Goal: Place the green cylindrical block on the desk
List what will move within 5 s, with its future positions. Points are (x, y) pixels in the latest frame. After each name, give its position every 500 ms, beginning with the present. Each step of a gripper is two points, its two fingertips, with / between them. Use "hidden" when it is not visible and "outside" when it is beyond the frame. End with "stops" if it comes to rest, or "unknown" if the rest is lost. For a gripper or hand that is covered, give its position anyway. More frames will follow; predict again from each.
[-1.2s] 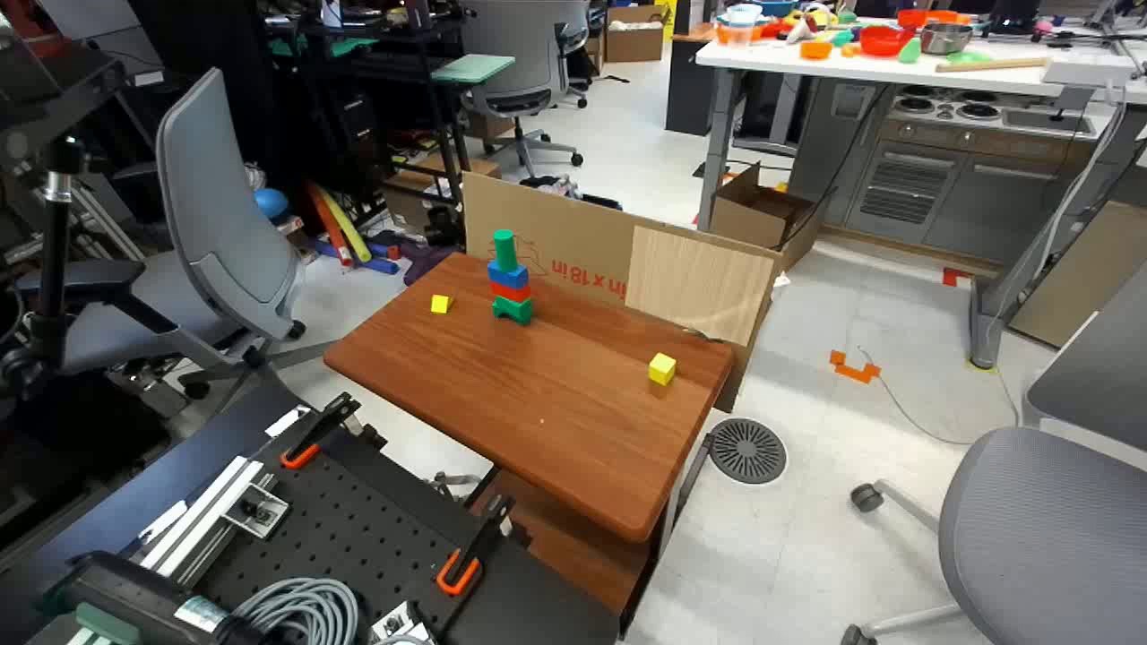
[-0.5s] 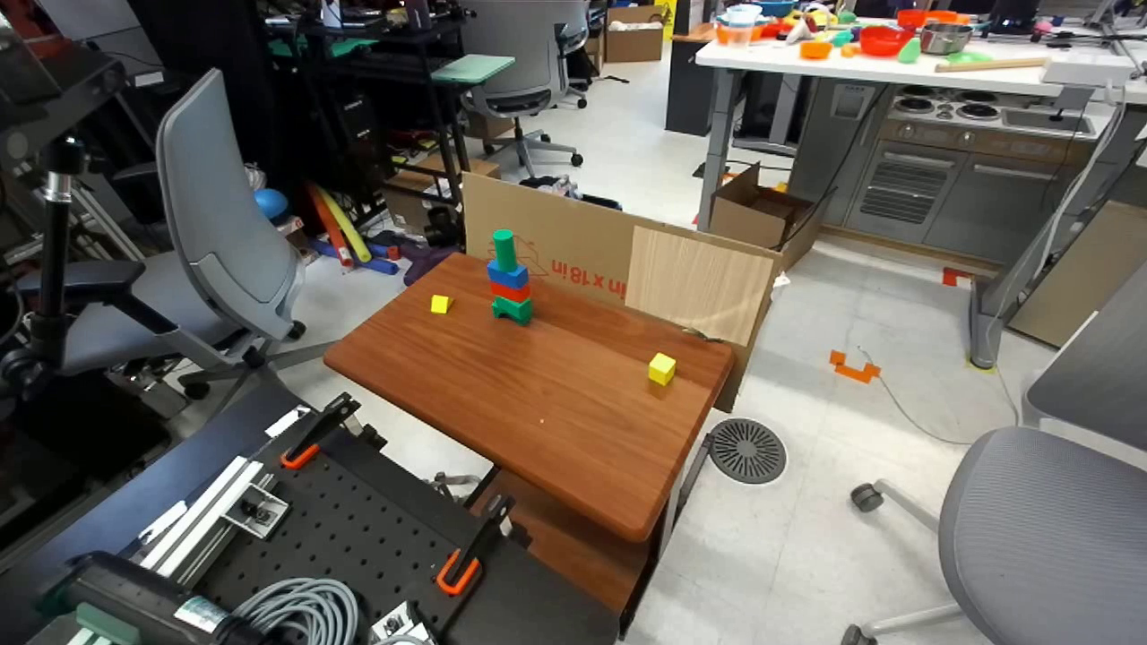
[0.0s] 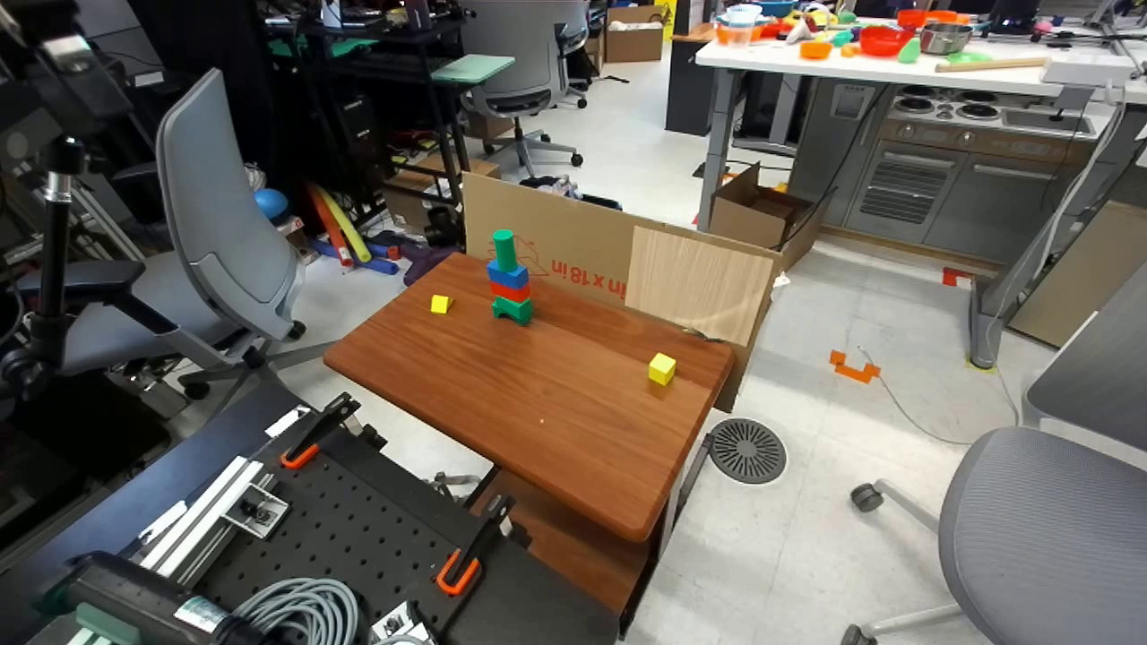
gripper: (116, 96)/(94, 117) (341, 171)/(290, 166) (453, 198)/(402, 182) (483, 186)/(436, 172) (506, 196)/(461, 182) (519, 211)/(476, 197) (528, 233)/(486, 219) (528, 245)/(487, 230) (527, 248)/(487, 234) (523, 252)/(490, 240) (511, 253)/(497, 247)

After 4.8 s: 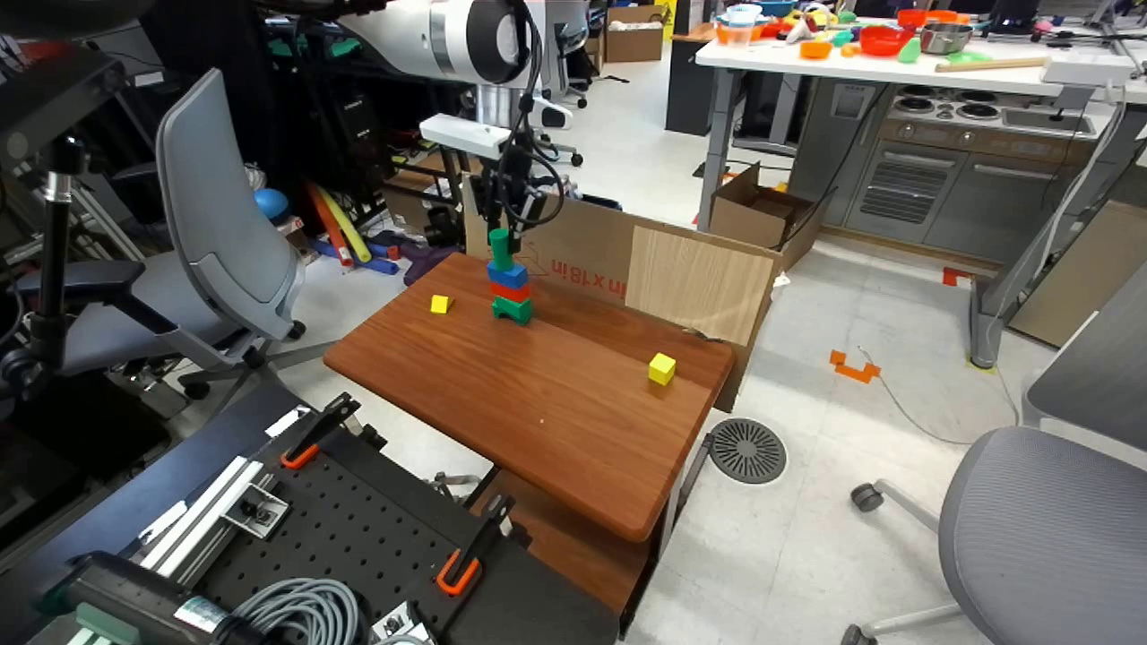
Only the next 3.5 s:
green cylindrical block: (502, 249) (504, 250) (532, 253) (563, 271) (568, 297) (574, 324) (578, 338) (581, 344)
gripper: (514, 253)/(495, 246) (512, 254)/(498, 248) (545, 250)/(530, 243) (586, 278)/(573, 268) (588, 308)/(575, 297) (583, 336)/(570, 326) (587, 353)/(574, 344) (592, 353)/(578, 344)

